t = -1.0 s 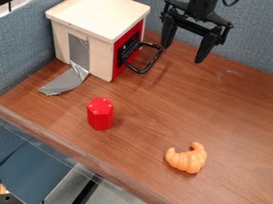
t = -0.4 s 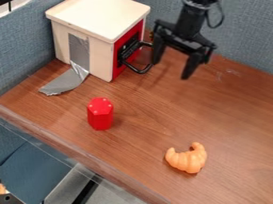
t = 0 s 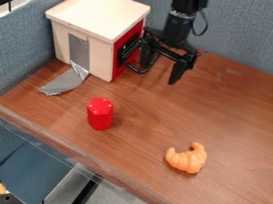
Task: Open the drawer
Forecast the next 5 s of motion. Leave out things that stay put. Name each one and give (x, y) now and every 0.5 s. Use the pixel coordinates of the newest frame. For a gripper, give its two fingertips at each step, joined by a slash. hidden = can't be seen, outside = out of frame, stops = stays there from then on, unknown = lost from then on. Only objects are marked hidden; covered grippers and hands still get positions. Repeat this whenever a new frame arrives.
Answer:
red-fronted wooden drawer: (105, 43) (105, 43) (105, 43) (105, 43) (105, 43) (105, 43) (105, 43) (107, 43) (116, 46) (127, 50) (136, 53)
white ball: hidden hidden hidden hidden hidden hidden hidden hidden (122, 40) (129, 42) (139, 45)
blue cloth: hidden hidden hidden hidden hidden hidden hidden hidden (118, 35) (125, 38) (134, 41)
black robot gripper: (143, 67)/(171, 84) (142, 68)/(166, 86) (148, 66)/(171, 84) (152, 65)/(174, 83) (151, 64)/(173, 81) (149, 63)/(170, 78) (139, 68)/(155, 81) (142, 76)/(149, 81) (154, 79)/(161, 83) (166, 82)/(173, 86) (177, 86)/(184, 90)

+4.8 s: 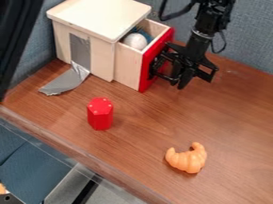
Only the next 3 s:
red-fronted wooden drawer: (133, 52) (141, 55) (147, 57) (153, 59) (157, 61) (164, 64) (165, 65)
white ball: (135, 44) (143, 46) (150, 49) (155, 51) (160, 53) (168, 57) (168, 57)
blue cloth: (131, 40) (138, 42) (145, 44) (150, 46) (154, 48) (162, 52) (163, 52)
black robot gripper: (173, 84)/(180, 89) (182, 88)/(189, 92) (189, 90)/(197, 94) (195, 92)/(203, 97) (200, 95)/(208, 100) (211, 93)/(221, 98) (202, 89)/(229, 102)

